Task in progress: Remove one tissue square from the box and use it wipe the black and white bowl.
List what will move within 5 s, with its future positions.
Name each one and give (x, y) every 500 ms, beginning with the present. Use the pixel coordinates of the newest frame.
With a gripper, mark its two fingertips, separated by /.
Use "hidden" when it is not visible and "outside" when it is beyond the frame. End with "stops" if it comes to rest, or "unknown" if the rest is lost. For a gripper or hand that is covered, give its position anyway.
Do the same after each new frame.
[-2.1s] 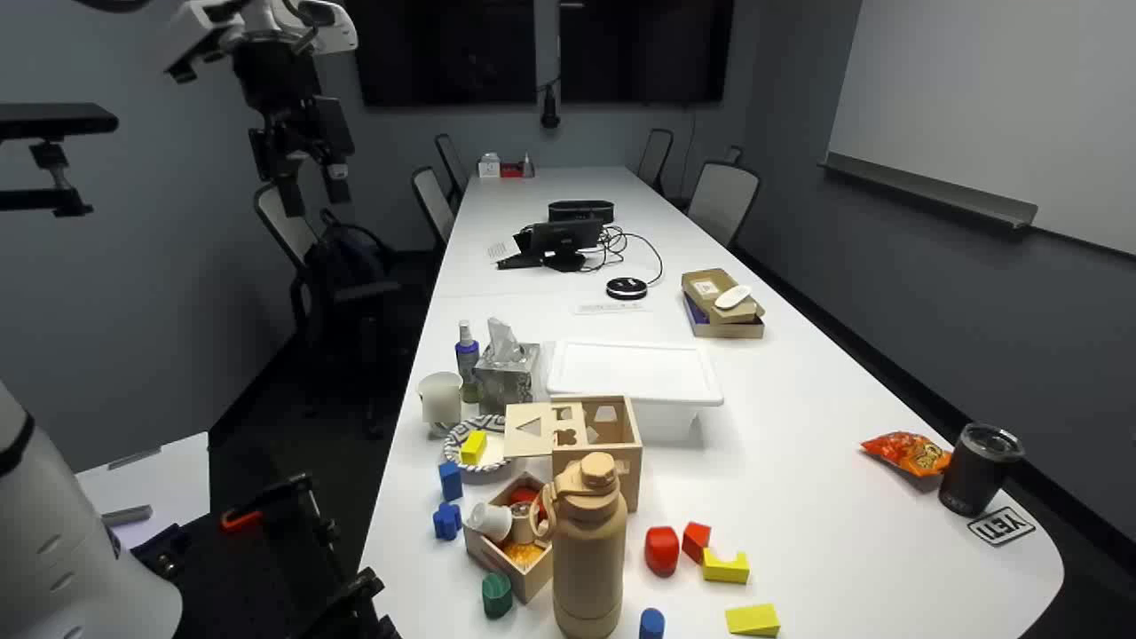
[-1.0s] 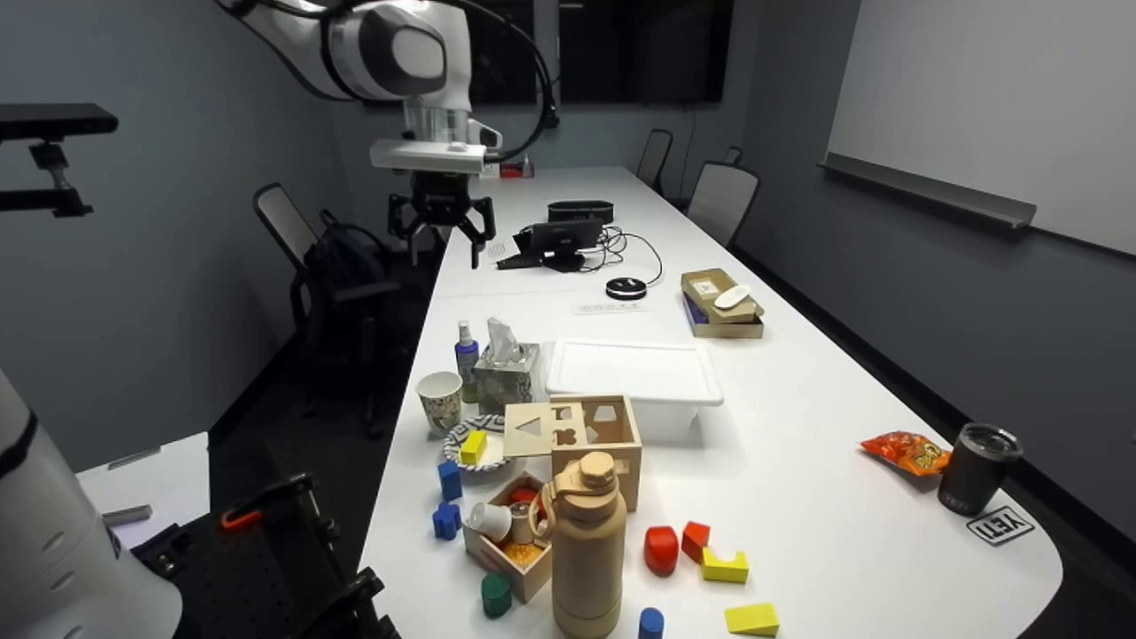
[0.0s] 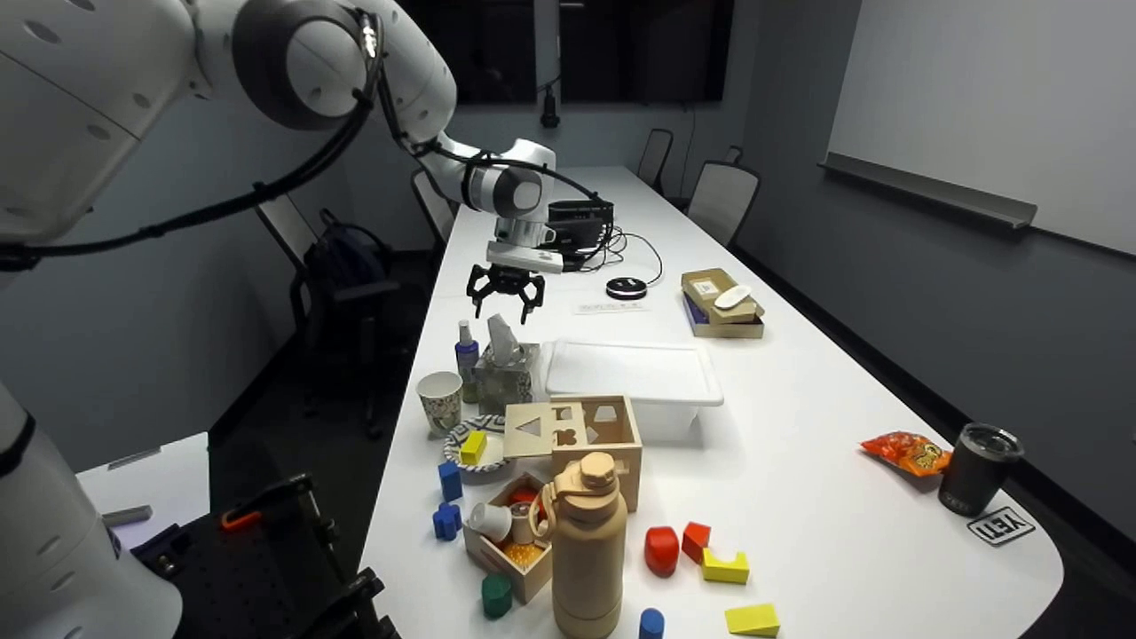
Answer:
white tissue: (502, 341) (503, 341) (504, 338) (503, 332) (502, 310) (463, 302) (408, 300) (429, 374) (451, 417) (462, 432) (467, 444)
gripper: (521, 322)/(480, 317) (517, 327)/(493, 325) (504, 336)/(503, 336) (494, 311)/(493, 311) (500, 263)/(499, 263) (478, 219)/(477, 219) (410, 232)/(409, 232) (421, 320)/(421, 320) (453, 376)/(453, 375) (483, 407)/(482, 407) (483, 461)/(482, 461)

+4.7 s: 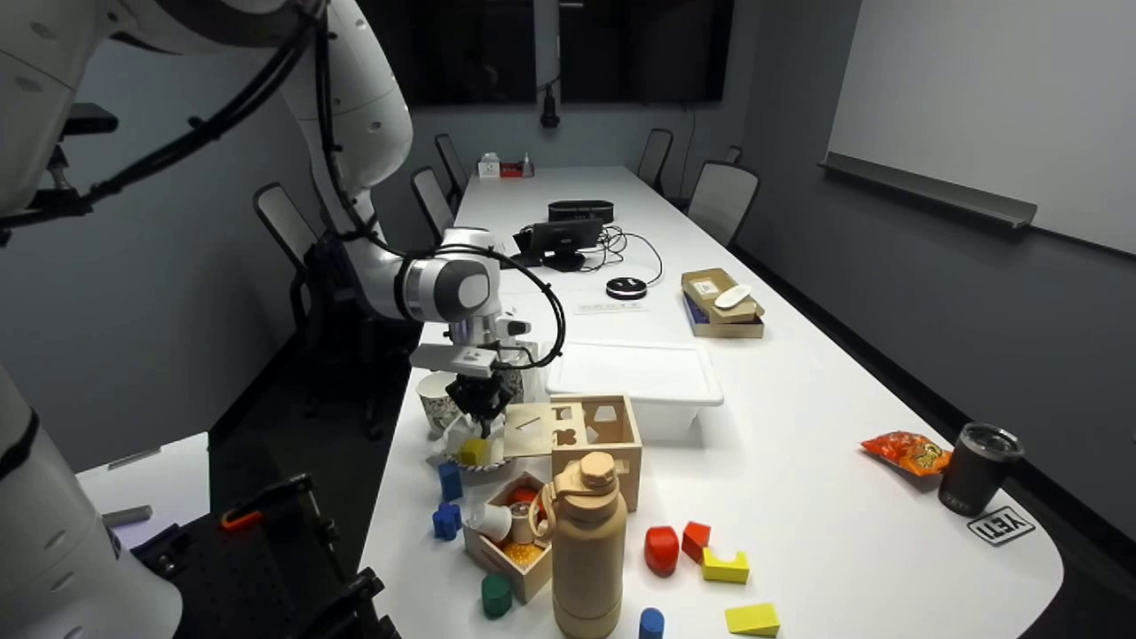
gripper: (486, 434)/(485, 434) (471, 462)/(471, 462) (461, 429)/(461, 429) (493, 438)/(492, 438) (481, 454)/(480, 454) (454, 465)/(453, 465) (465, 447)/(464, 447) (489, 449)/(488, 449) (468, 463)/(467, 463) (445, 451)/(444, 451) (463, 446)/(463, 446)

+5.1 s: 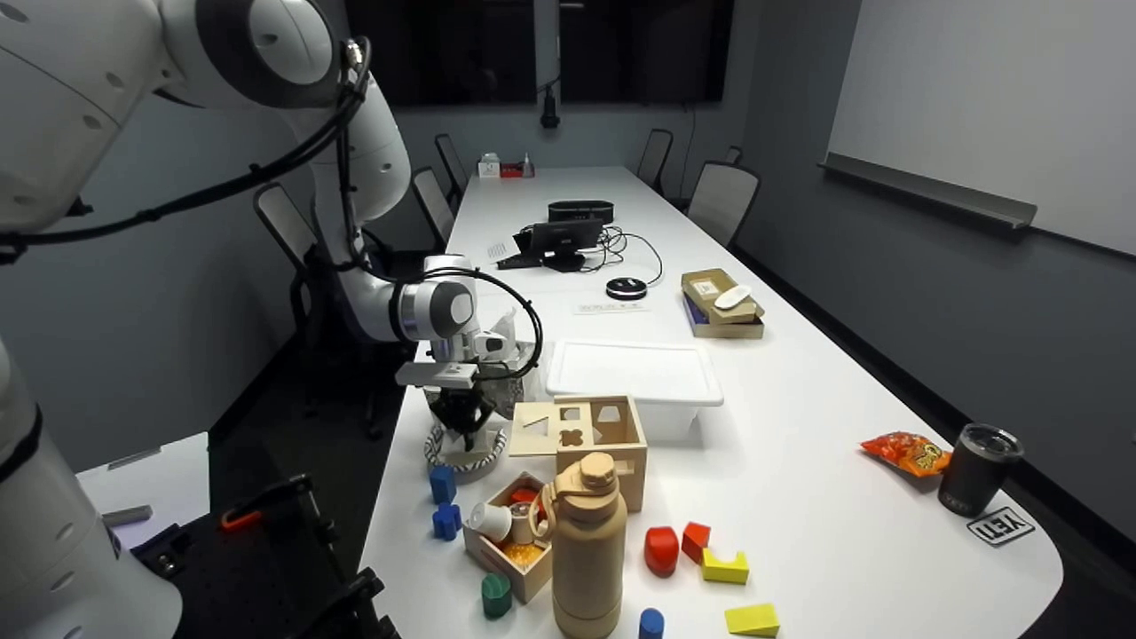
white tissue: (465, 446) (461, 439) (456, 417) (437, 377) (419, 354) (423, 350) (427, 347) (428, 356) (426, 360) stops
gripper: (469, 447)/(469, 447) (458, 456)/(458, 456) (460, 415)/(460, 415) (430, 333)/(429, 333) (391, 296)/(391, 296) (393, 289)/(392, 289) (415, 317)/(415, 317) (435, 328)/(434, 328) (446, 335)/(428, 337) (459, 302)/(420, 299) (451, 273)/(408, 263)

